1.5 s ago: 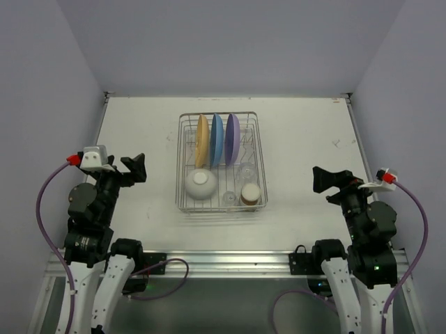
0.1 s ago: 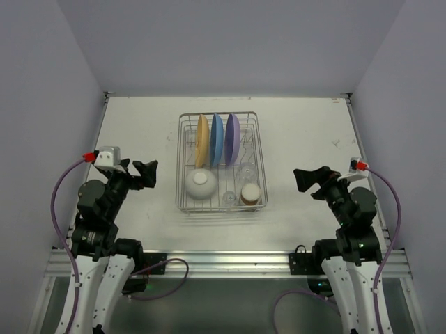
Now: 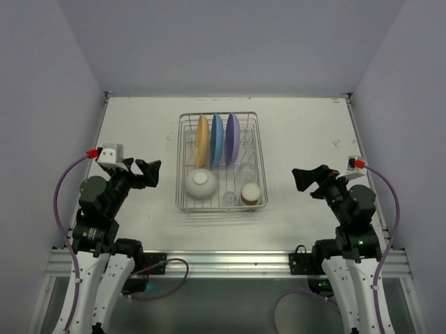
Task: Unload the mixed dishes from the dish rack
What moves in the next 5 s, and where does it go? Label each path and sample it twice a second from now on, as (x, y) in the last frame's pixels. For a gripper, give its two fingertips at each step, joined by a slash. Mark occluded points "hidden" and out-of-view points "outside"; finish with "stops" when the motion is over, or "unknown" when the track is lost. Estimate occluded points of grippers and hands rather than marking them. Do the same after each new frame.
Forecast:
yellow plate: (202, 141) (202, 141) (202, 141) (202, 141) (202, 141) (202, 141) (202, 140) (203, 134) (198, 124) (182, 116) (155, 119)
robot's left gripper: (133, 158)/(159, 160) (168, 149)/(185, 151) (178, 136)/(193, 137) (197, 136)/(211, 137) (200, 134)/(211, 133) (203, 134)/(209, 134) (206, 134)/(207, 134) (203, 129)/(203, 129) (201, 121)/(201, 121) (191, 113)/(191, 113) (168, 113)/(168, 113)
robot's right gripper: (294, 169)/(313, 173) (287, 175)/(305, 178) (284, 183)/(301, 183) (283, 182)/(299, 180) stops

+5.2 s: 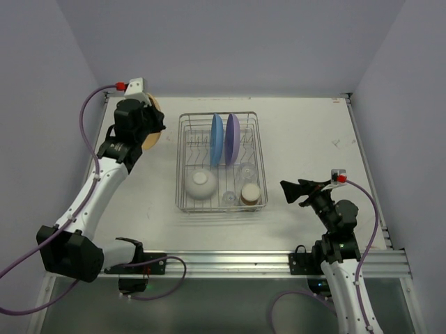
yellow plate: (145, 122) (138, 131) (132, 139) (130, 148) (132, 153) stops
robot's left gripper: (162, 114)/(162, 114) (159, 124)/(160, 124) (154, 133)/(155, 133) (153, 142)/(153, 142) (154, 147)/(155, 147) (156, 149)/(158, 149) (156, 150)/(163, 150) (153, 140)/(163, 138) (150, 136)/(169, 133) (167, 130)/(188, 133) (187, 134)/(203, 137)

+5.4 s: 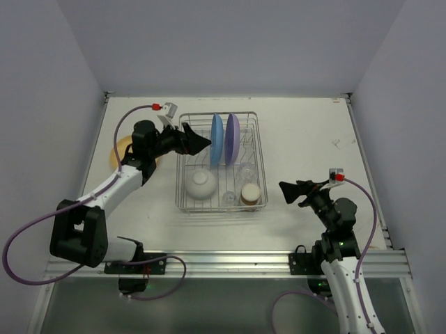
blue plate: (217, 140) (217, 140) (217, 140) (217, 140) (217, 140) (217, 137) (219, 128) (213, 119) (185, 117) (144, 121) (126, 119)
robot's left gripper: (196, 138)/(210, 141) (207, 142)/(220, 145) (215, 143)/(223, 144) (219, 142)/(222, 142) (220, 141)/(222, 141) (220, 139)/(221, 139) (221, 131)/(221, 131) (218, 123)/(219, 123) (197, 119)/(197, 119) (166, 119)/(166, 119) (150, 120)/(150, 120)

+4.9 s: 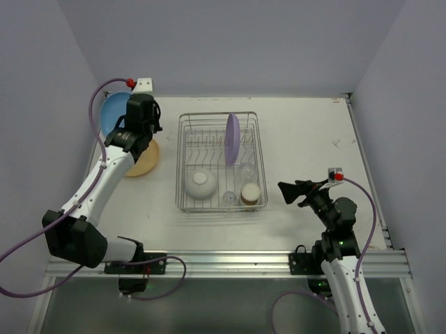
blue plate: (125, 118) (129, 123) (132, 132) (133, 141) (134, 148) (135, 153) stops
robot's left gripper: (150, 119)/(150, 119) (153, 123)/(153, 123) (156, 130)/(156, 130) (157, 139)/(157, 139) (157, 145)/(157, 145) (157, 146)/(161, 147) (154, 137)/(168, 137) (159, 128)/(183, 128) (188, 135)/(205, 139) (215, 138)/(229, 145) (230, 141)/(245, 147)

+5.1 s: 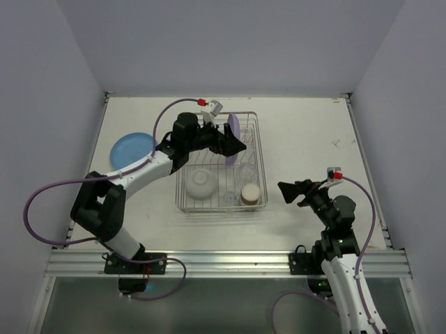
purple plate: (232, 139) (232, 139) (233, 139) (235, 136) (236, 127) (229, 122) (194, 118) (144, 124) (122, 134) (122, 140) (127, 144)
robot's left gripper: (231, 140)/(246, 147) (234, 138)/(247, 144) (238, 138)/(243, 139) (240, 140)/(240, 140) (241, 132)/(241, 132) (236, 128)/(236, 128) (209, 122)/(209, 122) (164, 124)/(165, 124) (147, 131)/(148, 131) (147, 136)/(147, 135) (150, 140)/(150, 139)

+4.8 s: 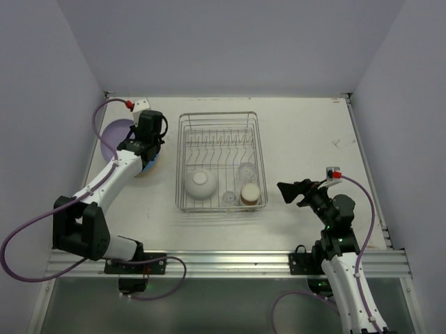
purple plate: (125, 143) (129, 145) (130, 148) (133, 152) stops
robot's left gripper: (149, 138)/(149, 138) (151, 139)/(152, 139) (152, 142)/(152, 142) (151, 144)/(156, 143) (151, 146)/(161, 143) (143, 145)/(166, 138) (152, 164)/(175, 159) (152, 177)/(173, 174) stops
robot's right gripper: (279, 183)/(294, 182) (279, 183)/(294, 182) (278, 183)/(294, 182) (278, 183)/(294, 182) (278, 183)/(294, 182) (278, 183)/(294, 182) (278, 184)/(293, 184) (278, 184)/(293, 184) (278, 182)/(294, 182) (271, 184)/(285, 178) (235, 204)/(251, 195)

